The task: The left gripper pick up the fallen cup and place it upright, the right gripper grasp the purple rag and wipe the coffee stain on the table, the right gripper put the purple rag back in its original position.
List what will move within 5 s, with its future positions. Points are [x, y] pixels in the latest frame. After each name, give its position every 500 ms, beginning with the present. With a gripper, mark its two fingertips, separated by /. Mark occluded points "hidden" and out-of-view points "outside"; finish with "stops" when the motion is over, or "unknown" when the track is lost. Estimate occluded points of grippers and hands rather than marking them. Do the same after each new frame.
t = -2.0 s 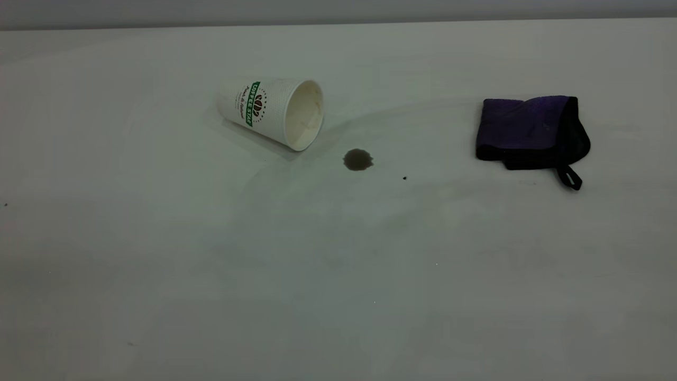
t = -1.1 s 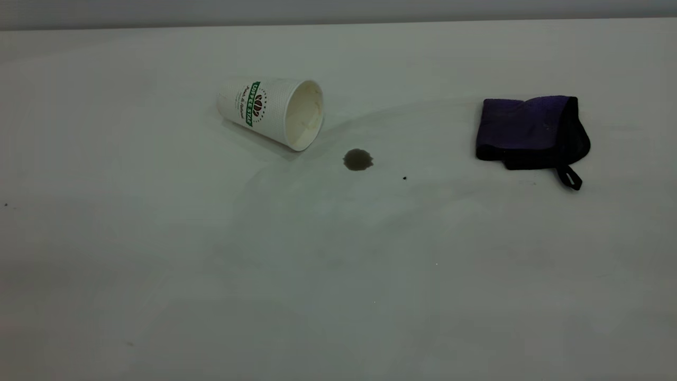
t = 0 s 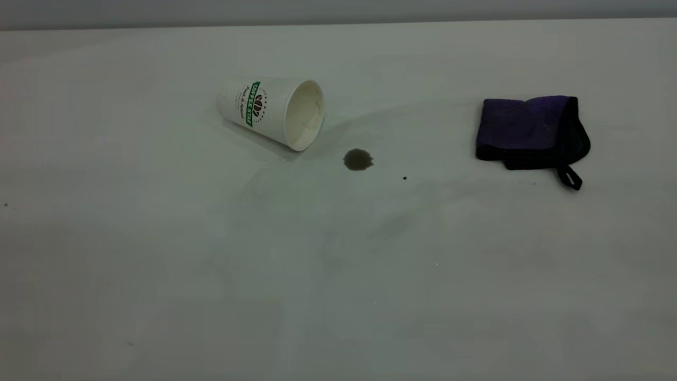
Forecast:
white paper cup: [273, 112] [273, 112] [273, 112] [273, 112] [273, 112] [266, 100] [259, 78] [275, 52] [285, 56] [287, 69] [286, 71]
robot's left gripper: outside outside outside outside/[236, 33] [276, 49]/[313, 93] [268, 67]/[294, 106] [252, 22]/[252, 23] outside [267, 50]/[268, 50] [264, 59]/[276, 59] outside

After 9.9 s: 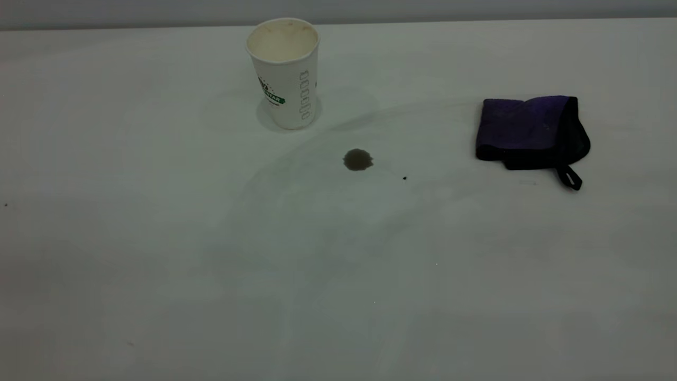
purple rag with black trim: [532, 133] [532, 133] [532, 133] [532, 133] [532, 133] [519, 136] [436, 159] [340, 182] [354, 164] [482, 134] [556, 130]
robot's right gripper: outside outside [630, 50]/outside [534, 110]/[584, 101] [511, 123]/[551, 116] [528, 125]/[532, 124] [433, 149]/[436, 148] [313, 197]/[315, 196] [343, 150]/[346, 149] [509, 118]/[514, 119] [575, 78]/[629, 77]

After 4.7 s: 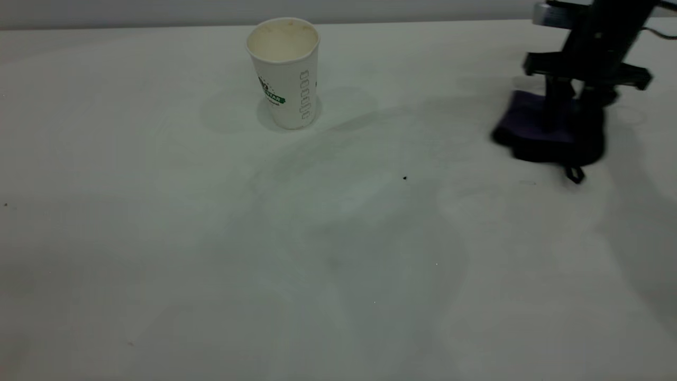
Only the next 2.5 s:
purple rag with black trim: [551, 129] [560, 130] [569, 132] stops
robot's right gripper: [552, 116]/[575, 118] outside outside outside outside outside

